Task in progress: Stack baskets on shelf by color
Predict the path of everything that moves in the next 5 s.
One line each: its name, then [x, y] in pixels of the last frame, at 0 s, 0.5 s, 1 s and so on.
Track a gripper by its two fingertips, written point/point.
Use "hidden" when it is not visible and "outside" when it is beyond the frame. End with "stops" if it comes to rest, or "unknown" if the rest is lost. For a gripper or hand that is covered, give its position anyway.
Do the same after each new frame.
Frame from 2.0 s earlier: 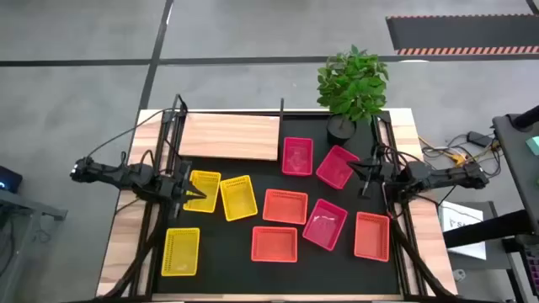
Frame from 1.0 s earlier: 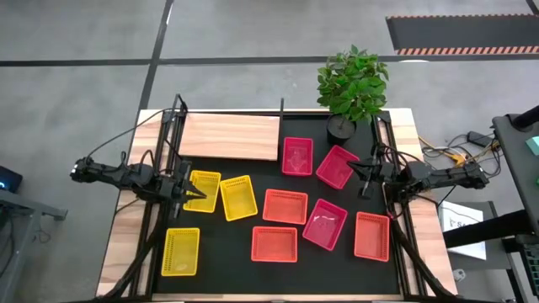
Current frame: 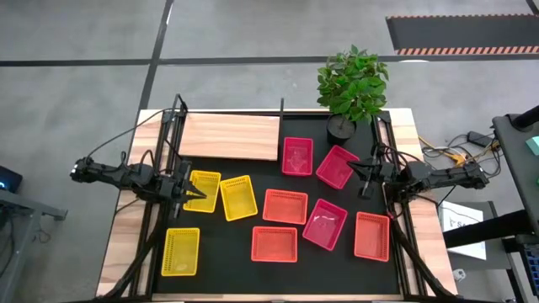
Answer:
left gripper: [206, 196]/[206, 197] [206, 196]/[206, 197] [204, 194]/[204, 195] [185, 179]/[184, 181] [182, 180]/[181, 181] [182, 181]/[181, 183] [182, 185]/[181, 186] [190, 186]/[189, 188] [183, 178]/[182, 180] [178, 175]/[177, 177] [175, 173]/[174, 175]
right gripper: [346, 162]/[346, 163] [346, 162]/[346, 163] [346, 161]/[346, 162] [346, 161]/[346, 162] [347, 161]/[347, 163] [336, 172]/[336, 174] [304, 197]/[304, 200] [289, 208]/[291, 214] [290, 211]/[295, 220] [292, 213]/[296, 223] [294, 214]/[296, 225]

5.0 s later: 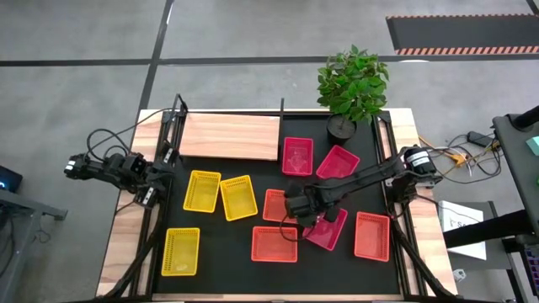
orange plastic basket: [286, 206] [285, 207] [282, 203] [280, 192] [266, 182] [238, 174] [251, 140] [258, 129] stops
left gripper: [174, 173]/[174, 175] [173, 173]/[172, 174] [173, 173]/[172, 174] [173, 171]/[172, 173] [171, 166]/[171, 168] [167, 162]/[166, 163] [163, 161]/[162, 162] [161, 161]/[160, 162] [163, 160]/[162, 162] [195, 153]/[195, 156] [234, 164]/[234, 166]
right gripper: [294, 215]/[296, 226] [296, 219]/[297, 223] [293, 219]/[295, 222] [291, 202]/[293, 204] [279, 185]/[282, 186] [251, 179]/[254, 179] [263, 148]/[266, 148] [268, 138]/[271, 138] [266, 140]/[272, 140] [269, 154]/[274, 161] [292, 160]/[294, 170]

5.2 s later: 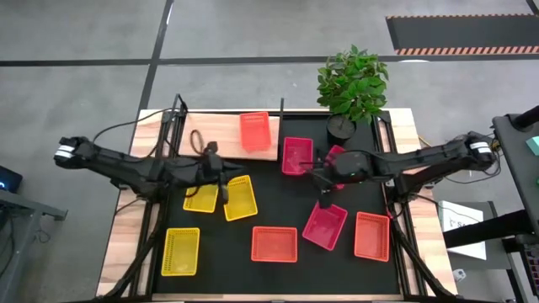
left gripper: [247, 167]/[247, 170] [257, 153]/[256, 156] [260, 144]/[259, 146] [264, 135]/[262, 137] [264, 136]/[262, 138] [264, 137]/[263, 139] [253, 137]/[252, 139] [240, 137]/[238, 140] [245, 138]/[244, 141] [246, 139]/[245, 141] [242, 149]/[240, 152]
right gripper: [299, 162]/[301, 173] [314, 173]/[314, 176] [317, 171]/[317, 174] stops

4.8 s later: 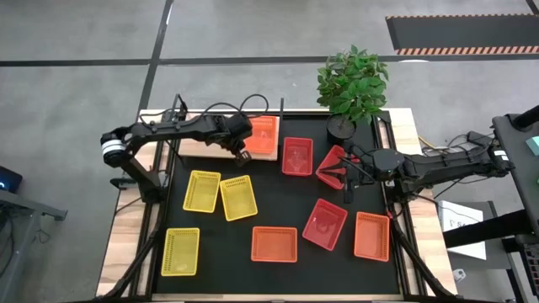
yellow plastic basket: [238, 198] [238, 198] [238, 198] [238, 198] [238, 198] [238, 197] [240, 197] [240, 191] [234, 166] [226, 135] [226, 127]
left gripper: [246, 139]/[244, 141] [236, 165]/[233, 167] [237, 190]/[229, 191] [237, 210]/[225, 211] [236, 207]/[223, 209] [230, 205]/[224, 206] [227, 203]/[225, 203] [226, 196]/[224, 196] [220, 172]/[218, 172] [212, 142]/[210, 142] [213, 132]/[210, 132]

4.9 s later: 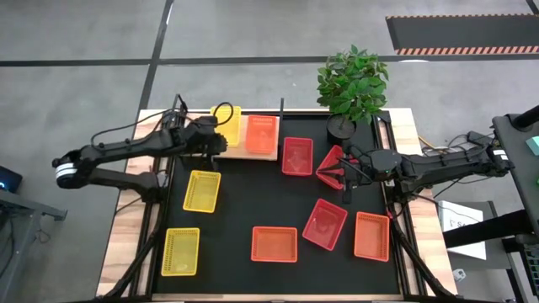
left gripper: [211, 131]/[209, 131] [219, 135]/[216, 135] [220, 135]/[217, 135] [221, 135]/[216, 135] [221, 135]/[214, 134] [230, 140]/[226, 145] [238, 163]/[232, 169] [232, 180]/[225, 184] [226, 197]/[218, 199] [222, 201]/[211, 200] [221, 198]/[209, 196]

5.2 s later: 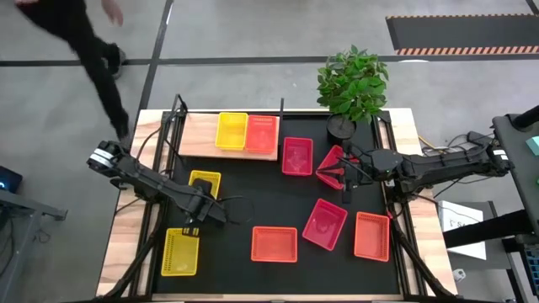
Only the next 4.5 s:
yellow plastic basket: [202, 191] [202, 191] [208, 191] [224, 192] [245, 166] [235, 130] stops
left gripper: [221, 197]/[210, 195] [218, 196]/[213, 196] [222, 197]/[220, 197] [237, 199]/[234, 199] [238, 183]/[235, 183] [248, 144]/[245, 144] [247, 137]/[245, 137] stops

